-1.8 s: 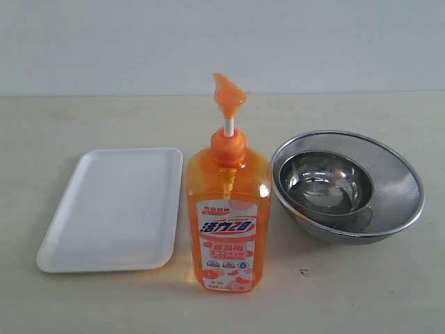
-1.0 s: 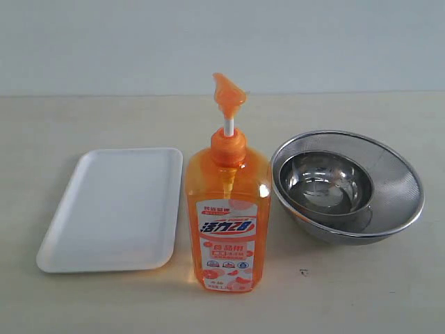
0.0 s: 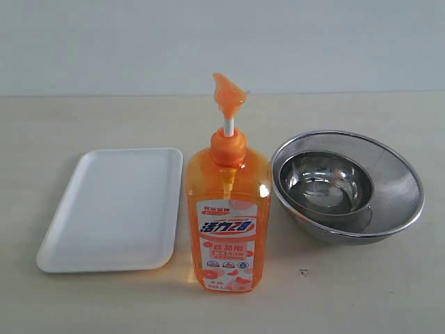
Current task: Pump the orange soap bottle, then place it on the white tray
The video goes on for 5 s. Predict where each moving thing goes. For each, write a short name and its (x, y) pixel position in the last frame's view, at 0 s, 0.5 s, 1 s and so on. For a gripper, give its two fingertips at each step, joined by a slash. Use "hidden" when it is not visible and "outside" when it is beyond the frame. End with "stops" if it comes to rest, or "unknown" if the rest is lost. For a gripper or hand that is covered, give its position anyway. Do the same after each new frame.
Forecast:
robot's left gripper: outside outside outside outside (17, 126)/(21, 127) (57, 160)/(60, 162) (84, 186)/(86, 189) (95, 189)/(97, 192) (130, 209)/(131, 212) (127, 205)/(127, 208) (143, 222)/(143, 225)

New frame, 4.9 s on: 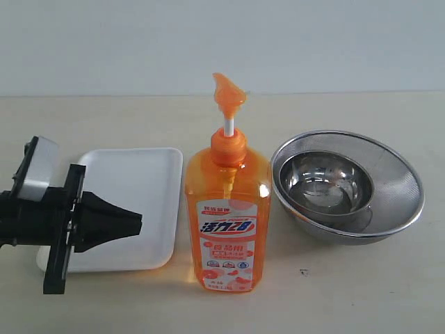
robot's left gripper: (142, 222)/(142, 225) (143, 220)/(143, 223) (143, 219)/(143, 222) (143, 206)/(145, 230) (139, 183)/(149, 228) (141, 181)/(148, 237) (163, 177)/(167, 248) (188, 167)/(187, 238) (203, 177)/(200, 251) (209, 177)/(211, 249) (222, 172)/(226, 243)

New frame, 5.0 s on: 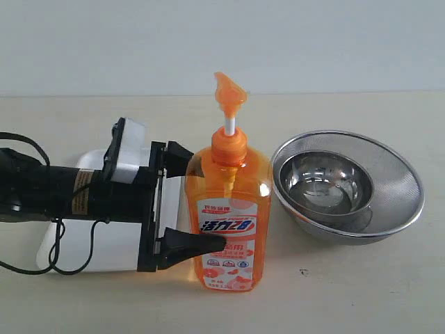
robot's left gripper: (222, 172)/(226, 243) (241, 190)/(245, 263) (241, 190)/(246, 261) (241, 191)/(246, 263) (241, 191)/(246, 263) (240, 188)/(246, 259) (238, 181)/(249, 248) (244, 182)/(256, 249) (247, 193)/(254, 238) stops

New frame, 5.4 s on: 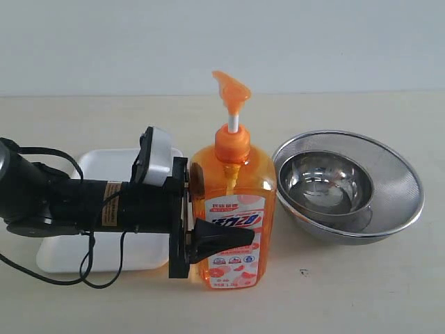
orange soap pump bottle: (233, 200) (233, 198) (232, 194) (231, 191) (230, 175) (225, 146) (221, 133) (214, 126) (214, 123) (219, 124) (223, 124)
robot's left gripper: (246, 191)/(254, 235) (245, 188)/(254, 231) (245, 188)/(254, 231) (242, 182)/(254, 222) (239, 171)/(252, 211) (238, 143)/(253, 183) (223, 124)/(247, 153) (219, 122)/(249, 144) (204, 117)/(236, 132) (206, 122)/(240, 139) (214, 117)/(249, 135)

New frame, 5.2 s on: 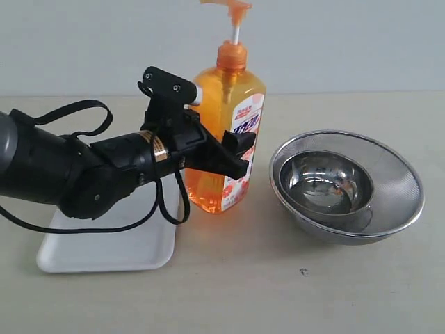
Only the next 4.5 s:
orange soap pump bottle: (225, 125) (225, 121) (235, 123) (239, 131) (243, 136) stops
robot's left gripper: (218, 118)/(254, 136) (212, 117)/(250, 134) (227, 112)/(264, 133) (227, 120)/(262, 145) (232, 129)/(266, 154) stops
robot's right gripper: outside outside outside outside outside outside outside (249, 1)/(249, 1) (239, 19)/(239, 19) (246, 22)/(246, 22)

